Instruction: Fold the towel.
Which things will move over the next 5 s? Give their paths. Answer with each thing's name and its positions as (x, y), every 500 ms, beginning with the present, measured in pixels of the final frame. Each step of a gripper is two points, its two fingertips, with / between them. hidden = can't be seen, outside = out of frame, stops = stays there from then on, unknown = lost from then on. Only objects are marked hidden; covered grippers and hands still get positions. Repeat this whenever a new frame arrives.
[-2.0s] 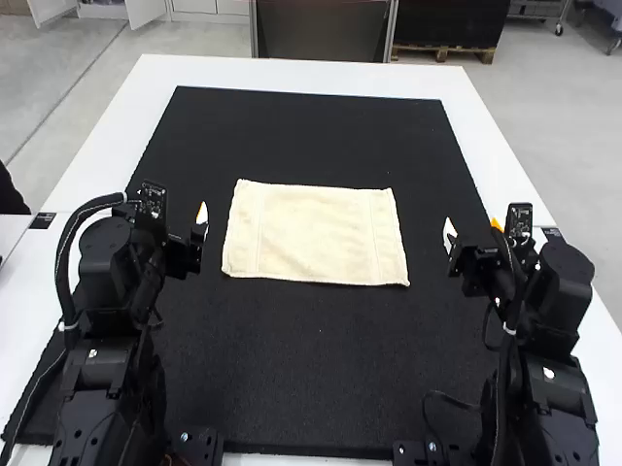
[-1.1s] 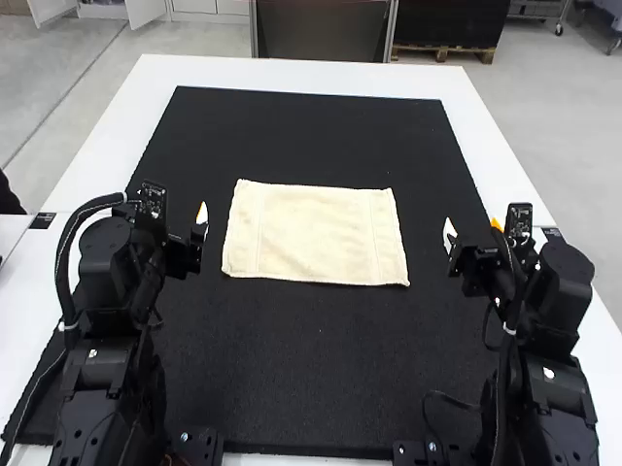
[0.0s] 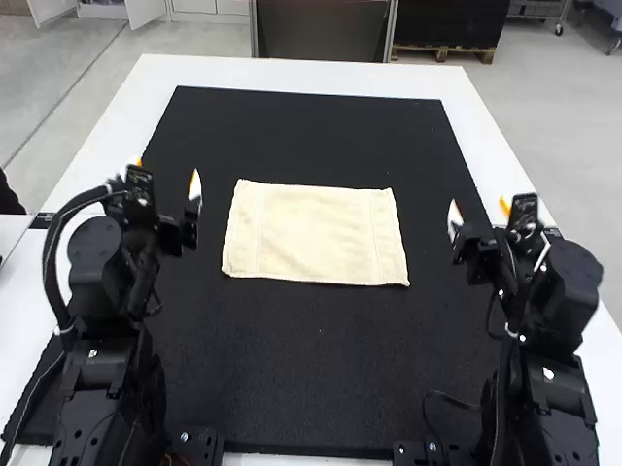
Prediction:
robot's left gripper: (143, 168)/(197, 178) (100, 80)/(166, 83) outside (130, 83)/(177, 74) (183, 156)/(222, 154) (202, 173)/(237, 175) (208, 191)/(241, 196) (213, 187)/(245, 192) (216, 178)/(247, 183) (224, 191)/(245, 194) (238, 193)/(239, 193)
robot's right gripper: (455, 207)/(503, 196) (501, 113)/(566, 105) (525, 45)/(578, 52) (455, 97)/(498, 98) (414, 147)/(451, 145) (395, 176)/(427, 173) (388, 198)/(418, 195) (385, 196)/(414, 194) (380, 188)/(408, 185) (389, 191)/(396, 190) (390, 192)/(390, 192)

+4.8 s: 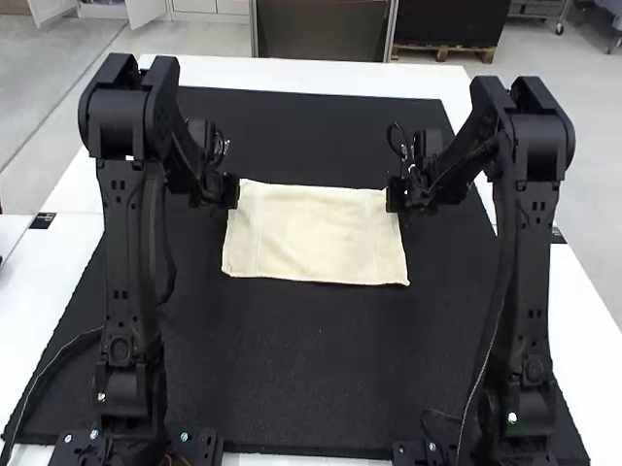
cream towel: (314, 233) (314, 233) (315, 229) (315, 230) (314, 234) (314, 237) (315, 240) (315, 249) (315, 257) stops
robot's left gripper: (234, 194)/(239, 194) (239, 193)/(239, 193) (242, 179)/(242, 179) (240, 181)/(240, 181) (229, 181)/(229, 181) (228, 189)/(228, 189) (226, 197)/(226, 197) (224, 211)/(224, 211) (222, 233)/(222, 233) (218, 243)/(218, 243) (201, 242)/(234, 245)
robot's right gripper: (390, 191)/(390, 191) (390, 191)/(390, 191) (395, 174)/(395, 174) (399, 177)/(399, 177) (399, 179)/(399, 179) (402, 188)/(402, 188) (412, 203)/(412, 203) (412, 226)/(412, 226) (411, 242)/(411, 242) (410, 240)/(411, 240) (398, 243)/(427, 245)

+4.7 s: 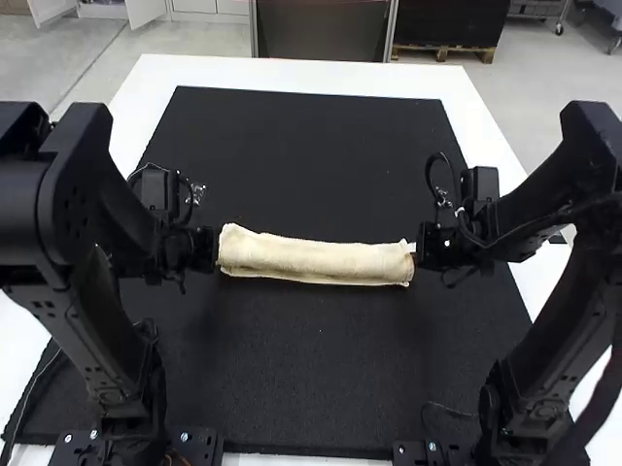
cream towel: (315, 260) (314, 260) (313, 260) (313, 260) (313, 260) (312, 257) (305, 254) (294, 252) (283, 249) (275, 248) (270, 248)
robot's left gripper: (217, 243)/(220, 243) (199, 241)/(235, 244) (178, 209)/(215, 205) (177, 196)/(214, 191) (176, 193)/(214, 188) (176, 191)/(213, 185) (176, 196)/(214, 189) (164, 194)/(202, 184) (161, 202)/(200, 192) stops
robot's right gripper: (409, 243)/(411, 244) (402, 249)/(432, 253) (398, 248)/(427, 252) (390, 252)/(418, 254) (384, 255)/(404, 255) (395, 257)/(395, 257) (387, 223)/(387, 223) (341, 220)/(341, 220) (300, 210)/(300, 210) (273, 205)/(273, 205) (258, 212)/(258, 212)

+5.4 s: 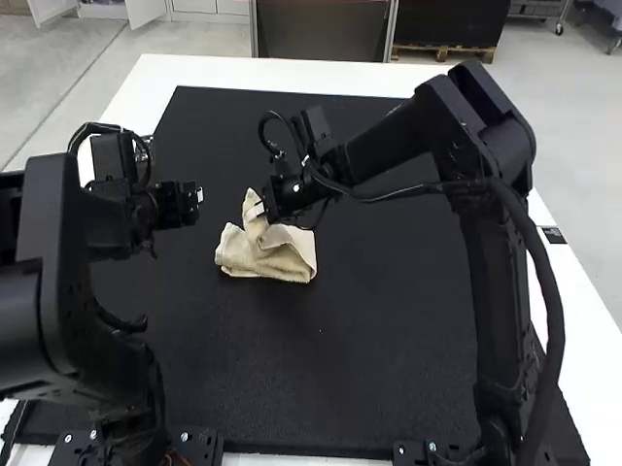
robot's left gripper: (161, 199)/(200, 189) (161, 198)/(200, 189) (161, 198)/(200, 188) (161, 197)/(200, 188) (161, 196)/(200, 187) (160, 190)/(199, 181) (159, 189)/(199, 179) (179, 105)/(218, 96) outside outside outside
robot's right gripper: (249, 211)/(249, 211) (239, 218)/(239, 218) (226, 209)/(241, 205) (254, 205)/(254, 205) (248, 226)/(248, 226) (247, 247)/(247, 247) (244, 237)/(244, 237) (292, 74)/(292, 74) outside outside outside

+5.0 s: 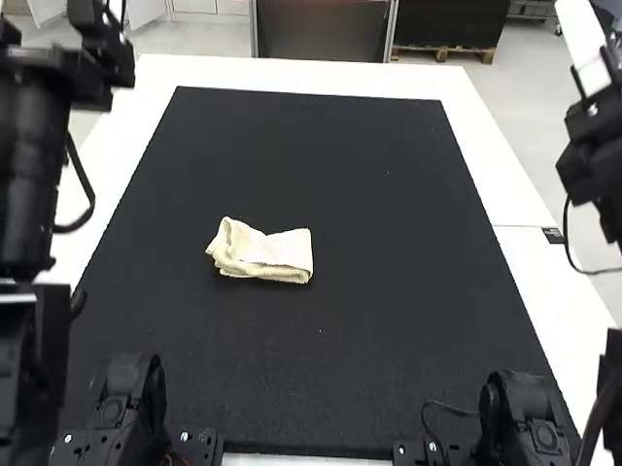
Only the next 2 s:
robot's left gripper: outside (59, 14)/(137, 23) (129, 134)/(183, 139) (146, 191)/(196, 192) (148, 196)/(198, 200)
robot's right gripper: outside (516, 55)/(583, 40) (451, 160)/(501, 144) (438, 224)/(483, 211) (439, 229)/(485, 209)

